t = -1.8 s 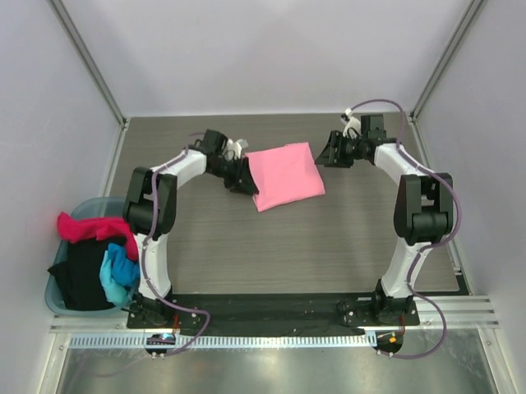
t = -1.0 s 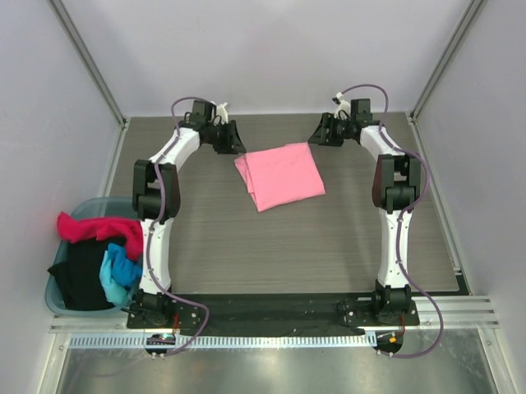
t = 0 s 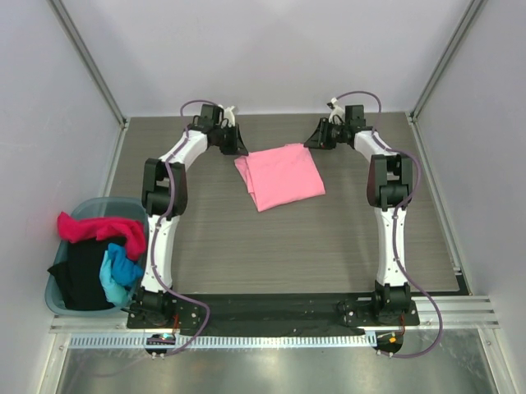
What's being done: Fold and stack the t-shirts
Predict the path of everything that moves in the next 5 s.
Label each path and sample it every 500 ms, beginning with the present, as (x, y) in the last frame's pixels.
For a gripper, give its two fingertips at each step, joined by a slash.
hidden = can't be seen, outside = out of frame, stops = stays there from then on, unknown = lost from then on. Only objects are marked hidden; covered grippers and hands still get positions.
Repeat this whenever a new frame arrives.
pink t-shirt: (280, 175) (280, 175) (279, 172) (277, 171) (271, 173) (271, 172) (275, 168) (276, 173) (278, 178) (279, 194) (284, 202)
robot's left gripper: (248, 154)/(248, 154) (249, 155)/(249, 155) (248, 152)/(248, 152) (242, 165)/(242, 165) (231, 166)/(231, 166) (244, 160)/(244, 160) (256, 165)/(256, 165) (255, 189)/(255, 189) (254, 185)/(254, 185) (248, 211)/(248, 211) (244, 208)/(244, 208)
robot's right gripper: (304, 146)/(307, 147) (302, 145)/(302, 145) (301, 136)/(301, 136) (291, 128)/(291, 128) (280, 135)/(280, 135) (286, 132)/(286, 132) (299, 123)/(299, 123) (310, 153)/(310, 153) (315, 173)/(315, 173) (325, 199)/(325, 199) (323, 191)/(323, 191)

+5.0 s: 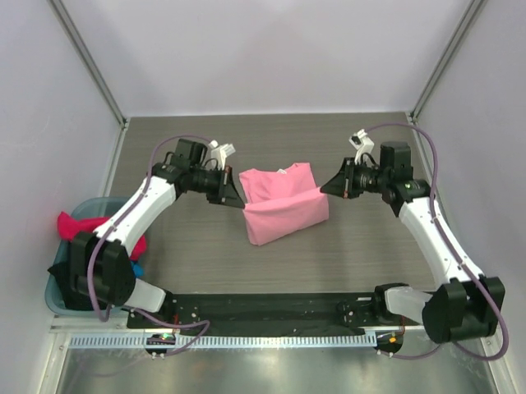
pink t-shirt: (284, 203) (284, 199) (284, 188) (282, 178) (280, 176) (280, 176) (280, 176) (280, 176) (286, 172) (336, 146) (356, 140)
robot's left gripper: (245, 205)/(245, 205) (245, 175)/(245, 175) (243, 169)/(243, 169) (239, 162)/(240, 162) (228, 146)/(240, 146) (262, 172)/(262, 172) (253, 181)/(253, 181) (244, 183)/(244, 183) (238, 182)/(238, 182) stops
robot's right gripper: (323, 188)/(323, 188) (314, 163)/(314, 163) (305, 149)/(305, 149) (294, 140)/(294, 140) (305, 125)/(316, 125) (317, 140)/(323, 142) (311, 157)/(317, 160) (304, 162)/(309, 165) (309, 164)/(309, 164) (366, 139)/(366, 140) (380, 137)/(380, 137)

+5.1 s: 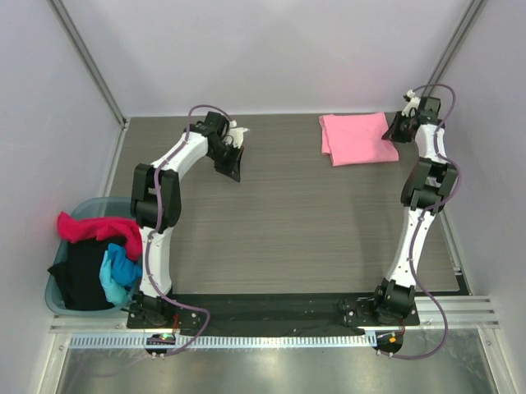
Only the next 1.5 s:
pink t-shirt: (358, 140) (373, 138) (376, 138) (379, 138)
robot's right gripper: (384, 138)/(384, 138) (398, 139)/(399, 139) (405, 140)/(405, 140) (403, 139)/(413, 141)

